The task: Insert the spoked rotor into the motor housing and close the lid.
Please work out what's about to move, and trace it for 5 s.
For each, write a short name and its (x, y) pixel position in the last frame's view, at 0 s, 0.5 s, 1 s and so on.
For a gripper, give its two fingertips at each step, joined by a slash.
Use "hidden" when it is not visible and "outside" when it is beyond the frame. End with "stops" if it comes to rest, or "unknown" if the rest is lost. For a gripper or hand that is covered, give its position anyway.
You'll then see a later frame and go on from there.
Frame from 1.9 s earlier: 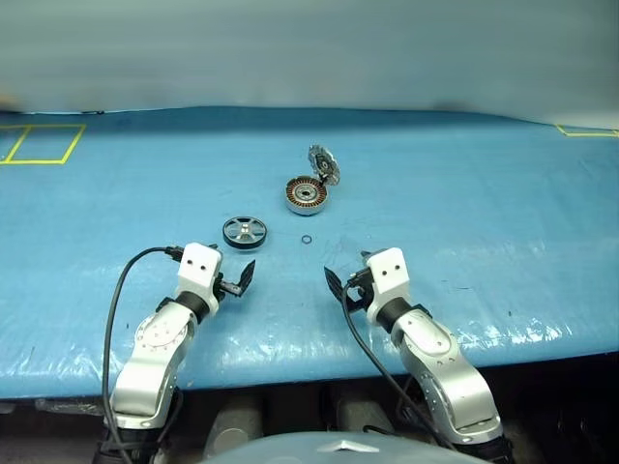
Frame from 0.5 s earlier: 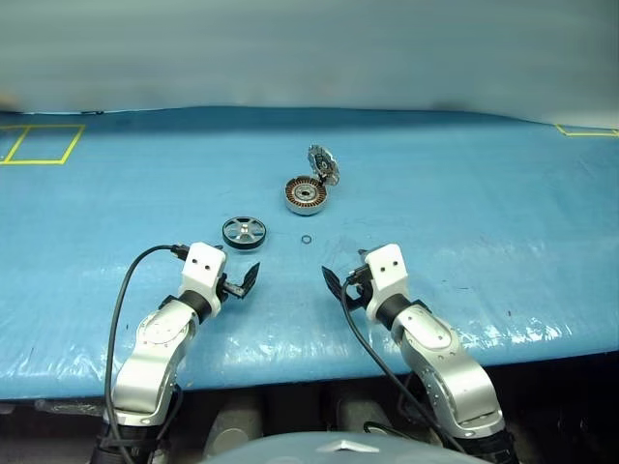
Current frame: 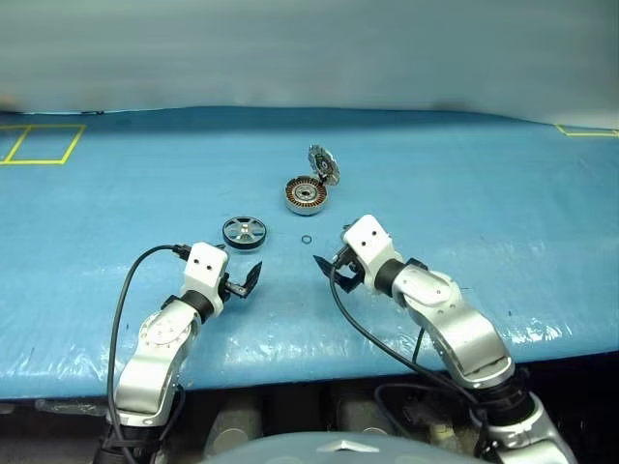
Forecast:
motor housing with copper coils: (306, 195) (306, 195) (306, 195) (306, 195) (306, 195) (306, 195) (303, 195) (311, 200) (325, 209) (319, 247) (319, 262)
silver lid with circuit board: (324, 165) (324, 165) (325, 162) (322, 162) (321, 161) (321, 161) (320, 162) (330, 174) (354, 187) (353, 227) (351, 241)
left gripper: (225, 245)/(262, 261) (231, 253)/(268, 270) (231, 261)/(269, 276) (236, 261)/(274, 276) (235, 263)/(273, 277) (235, 265)/(274, 278) (234, 263)/(273, 277) (238, 262)/(276, 276) (244, 259)/(281, 275) (246, 256)/(283, 273) (224, 260)/(263, 275)
right gripper: (313, 255)/(344, 226) (306, 225)/(320, 192) (293, 215)/(309, 184) (290, 214)/(308, 184) (292, 218)/(308, 187) (291, 219)/(309, 188) (293, 211)/(304, 193) (301, 216)/(311, 202) (315, 230)/(325, 215) (311, 269)/(321, 253) (309, 284)/(319, 268)

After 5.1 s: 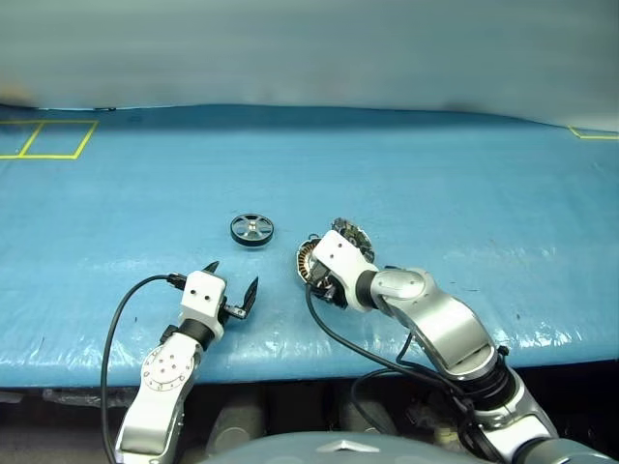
left gripper: (219, 261)/(258, 276) (223, 257)/(262, 274) (241, 244)/(276, 267) (262, 227)/(292, 259) (299, 192)/(316, 233) (306, 196)/(316, 222) (315, 214)/(321, 236) (314, 220)/(319, 235) (314, 223)/(319, 235) (316, 221)/(325, 238) (317, 221)/(327, 238)
right gripper: (309, 283)/(320, 268) (320, 290)/(330, 274) (319, 301)/(333, 283) (317, 315)/(336, 295) (320, 315)/(343, 297) (327, 307)/(353, 291) (330, 300)/(359, 284) (334, 299)/(364, 284) (337, 302)/(366, 288) stops

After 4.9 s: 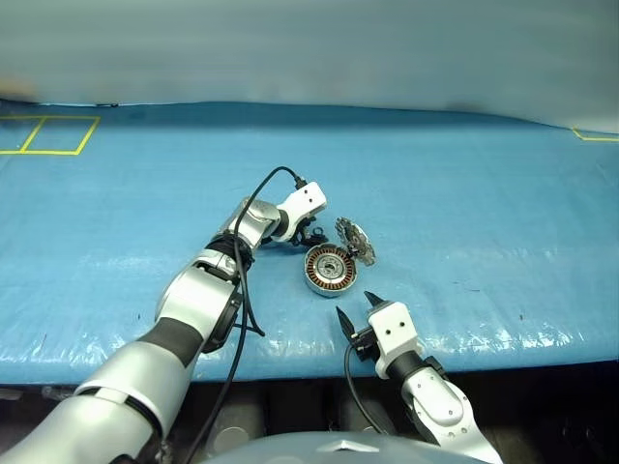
small black washer: (318, 231) (316, 228) (304, 192) (316, 224) (329, 257) (331, 265) stops
left gripper: (317, 219)/(328, 240) (318, 225)/(321, 230) (306, 189)/(308, 194) (318, 222)/(320, 226) (331, 254)/(332, 258) (335, 263)/(336, 267) (339, 263)/(340, 267) (327, 260)/(330, 268) (315, 274)/(317, 280) (303, 288)/(305, 291) (299, 290)/(301, 293)
right gripper: (336, 306)/(364, 291) (336, 305)/(364, 290) (331, 303)/(358, 287) (333, 303)/(360, 288) (335, 303)/(363, 290) (336, 303)/(364, 290) (337, 305)/(365, 291) (337, 297)/(359, 287) (328, 280)/(342, 273) (320, 263)/(325, 258) (319, 261)/(323, 257)

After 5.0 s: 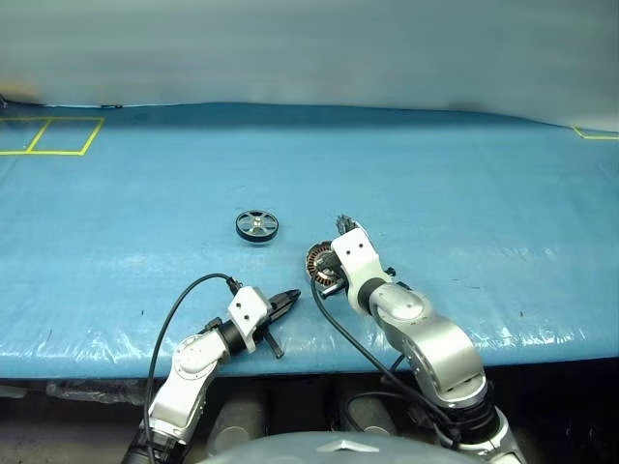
left gripper: (299, 290)/(301, 293) (300, 291)/(302, 294) (302, 291)/(304, 294) (302, 292)/(304, 295) (302, 293)/(304, 295) (301, 293)/(303, 296) (300, 293)/(302, 296) (280, 265)/(281, 268) (260, 215)/(267, 227) (257, 200)/(262, 220) (254, 212)/(255, 232)
right gripper: (319, 261)/(323, 257) (318, 260)/(322, 256) (320, 260)/(324, 256) (321, 260)/(325, 256) (323, 259)/(326, 255) (321, 258)/(325, 255) (319, 257)/(323, 254) (314, 264)/(317, 261) (312, 273)/(315, 270) (314, 277)/(317, 274) (315, 277)/(318, 275)

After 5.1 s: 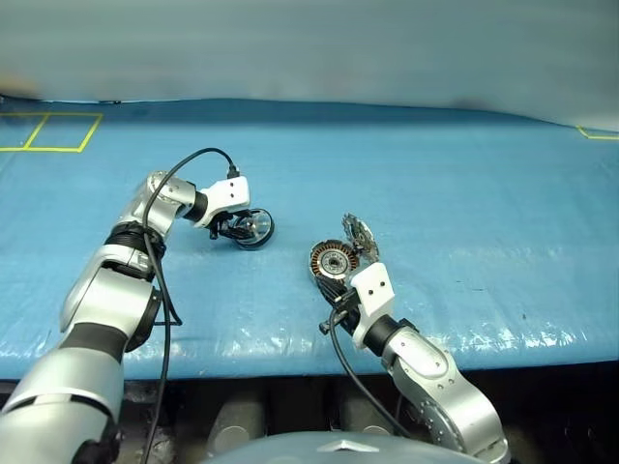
silver lid with circuit board: (360, 238) (360, 238) (360, 238) (358, 236) (358, 236) (353, 235) (357, 235) (355, 235) (355, 235) (349, 239) (335, 251)
spoked rotor: (253, 228) (254, 224) (259, 225) (314, 245) (333, 253) (329, 253) (330, 256) (329, 259) (329, 259) (329, 259) hidden
left gripper: (253, 215)/(253, 235) (257, 210)/(257, 230) (260, 215)/(257, 232) (315, 237)/(309, 251) (337, 242)/(330, 259) (332, 242)/(326, 259) (332, 241)/(324, 264) (327, 255)/(321, 269) (305, 280)/(306, 283) (297, 285)/(299, 288) (299, 286)/(301, 289)
right gripper: (315, 277)/(318, 275) (315, 276)/(318, 274) (331, 283)/(334, 280) (344, 288)/(348, 286) (345, 292)/(349, 290) (346, 293)/(350, 291) (347, 293)/(351, 291) (362, 287)/(366, 285) (380, 256)/(384, 255) (357, 229)/(360, 227) (320, 241)/(323, 238)

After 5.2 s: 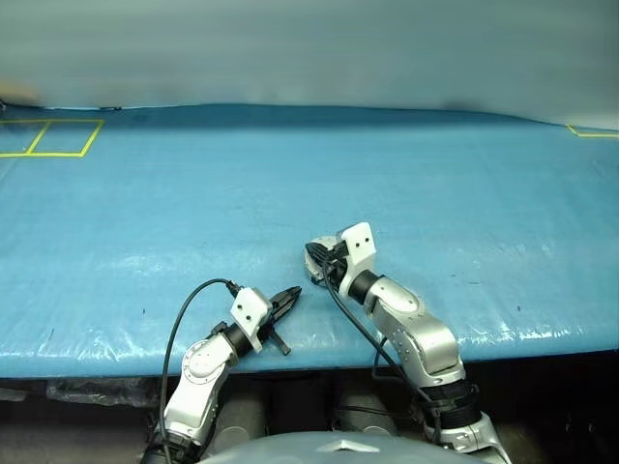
left gripper: (300, 286)/(302, 289) (296, 284)/(298, 287) (291, 279)/(293, 282) stops
right gripper: (306, 246)/(309, 243) (307, 239)/(312, 236) (306, 252)/(309, 250) (309, 257)/(312, 255) stops

